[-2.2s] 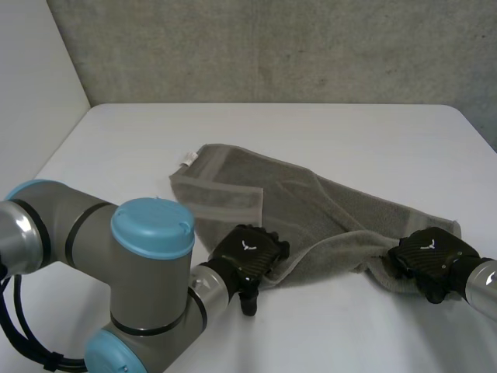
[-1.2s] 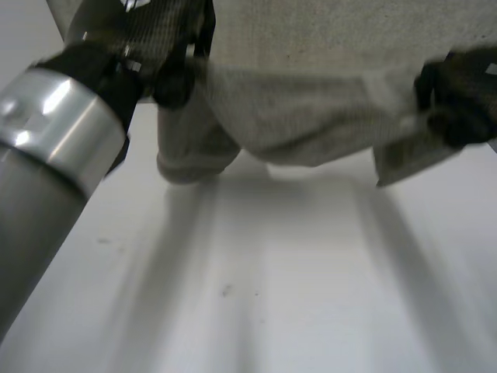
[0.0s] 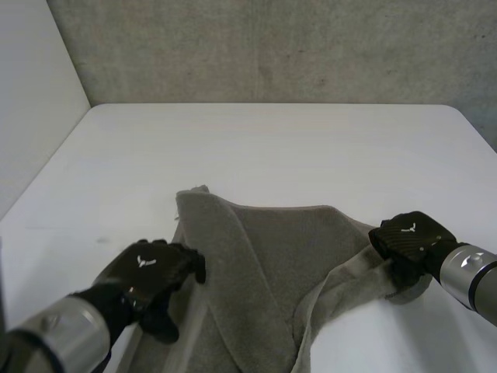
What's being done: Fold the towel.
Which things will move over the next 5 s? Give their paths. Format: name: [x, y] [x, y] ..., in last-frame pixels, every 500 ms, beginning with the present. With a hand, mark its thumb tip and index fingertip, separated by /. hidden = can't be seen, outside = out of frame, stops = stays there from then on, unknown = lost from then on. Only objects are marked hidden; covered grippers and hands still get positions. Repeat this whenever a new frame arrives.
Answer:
gray towel: [268, 283] [272, 280] [272, 280] [272, 280] [272, 280] [274, 275] [279, 251] [276, 203] [252, 119] [266, 198] [269, 200]
left robot hand: [171, 337]/[201, 280] [169, 354]/[190, 312] [166, 362]/[200, 307] [167, 366]/[202, 312] [170, 362]/[203, 311] [174, 341]/[195, 311] [176, 271]/[191, 251] [168, 182]/[179, 167] [135, 115]/[145, 99] [144, 229]/[153, 211] [139, 227]/[148, 209]
right robot hand: [398, 274]/[383, 255] [407, 246]/[398, 225] [408, 244]/[400, 223] [408, 245]/[400, 224] [407, 247]/[399, 227] [405, 250]/[397, 230] [400, 212]/[391, 194] [389, 164]/[380, 147] [366, 150]/[355, 132] [367, 244]/[352, 224] [383, 221]/[364, 182]

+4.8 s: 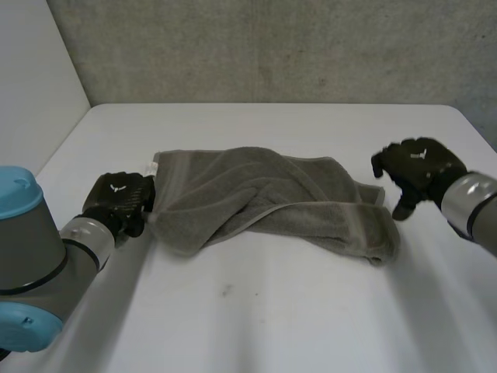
gray towel: [269, 200] [269, 200] [286, 182] [280, 213] [274, 205] [269, 188] [277, 208] [287, 235] [288, 237] [287, 234] [286, 232]
left robot hand: [139, 229]/[148, 211] [138, 223]/[146, 205] [112, 185]/[121, 168] [91, 194]/[104, 179] [101, 190]/[114, 174] [118, 180]/[128, 165] [134, 200]/[144, 185] [151, 226]/[161, 212] [148, 218]/[162, 187] [142, 204]/[160, 152] [137, 205]/[160, 138]
right robot hand: [398, 216]/[378, 174] [356, 229]/[339, 195] [380, 148]/[366, 130] [466, 158]/[448, 141] [449, 181]/[432, 164] [410, 203]/[395, 186] [407, 208]/[393, 192] [411, 210]/[397, 195] [416, 195]/[399, 167] [420, 177]/[400, 133] [428, 183]/[405, 125]

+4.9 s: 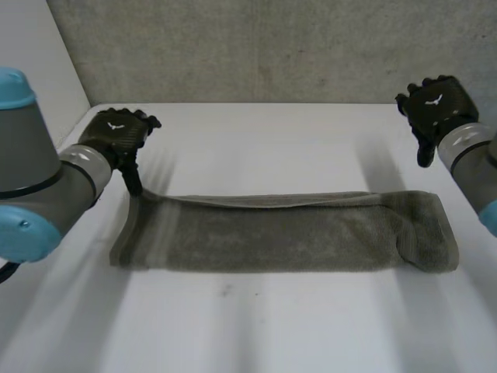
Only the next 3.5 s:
gray towel: [286, 232] [285, 230] [284, 229] [349, 234] [306, 235] [287, 236] [275, 238] [255, 240]
left robot hand: [137, 193]/[158, 125] [138, 243]/[164, 179] [139, 264]/[167, 202] [139, 269]/[168, 203] [139, 268]/[167, 199] [140, 268]/[169, 199] [144, 252]/[170, 178] [152, 210]/[169, 127]
right robot hand: [424, 163]/[401, 107] [440, 244]/[417, 181] [443, 262]/[426, 229] outside [233, 223]/[218, 208] [308, 258]/[283, 219] [331, 281]/[301, 231] [247, 275]/[222, 238]

